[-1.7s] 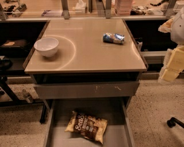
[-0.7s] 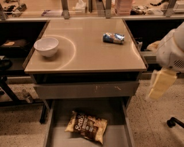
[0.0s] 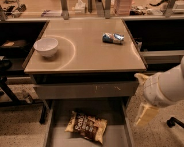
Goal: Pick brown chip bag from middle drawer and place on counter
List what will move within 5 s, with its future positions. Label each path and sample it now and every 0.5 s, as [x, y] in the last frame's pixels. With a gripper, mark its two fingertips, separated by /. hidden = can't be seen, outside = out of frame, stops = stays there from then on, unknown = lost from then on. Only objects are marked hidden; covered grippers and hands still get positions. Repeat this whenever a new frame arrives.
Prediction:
robot gripper: [135, 75]/[137, 126] [126, 86]/[126, 132] [121, 92]/[120, 136] [116, 97]/[114, 138] [109, 103]/[105, 141] [102, 108]/[98, 144] [97, 113]/[94, 145] [93, 113]/[88, 144] [92, 113]/[87, 143] [92, 114]/[88, 140] [92, 117]/[88, 135]

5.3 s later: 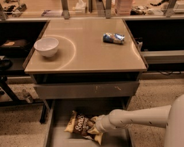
brown chip bag: [86, 127] [85, 126] [85, 126] [85, 125] [88, 117] [89, 110] [90, 108] [90, 97] [93, 83] [90, 63] [86, 46]
robot gripper: [91, 119]/[88, 131] [90, 119]/[88, 129] [90, 119]/[89, 127] [91, 117]/[90, 125] [94, 108]/[94, 117] [97, 100]/[97, 110] [97, 98]/[97, 109] [98, 86]/[98, 97] [100, 71]/[100, 82] [97, 49]/[97, 61] [95, 32]/[94, 43]

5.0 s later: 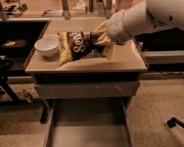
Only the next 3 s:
brown chip bag: [86, 46] [88, 42] [91, 38] [93, 39] [93, 41] stops
robot gripper: [95, 32]/[94, 43] [97, 29]/[95, 40] [99, 27]/[97, 37] [101, 29]/[99, 38] [101, 33]/[99, 41] [101, 34]/[98, 43] [101, 34]/[98, 44]

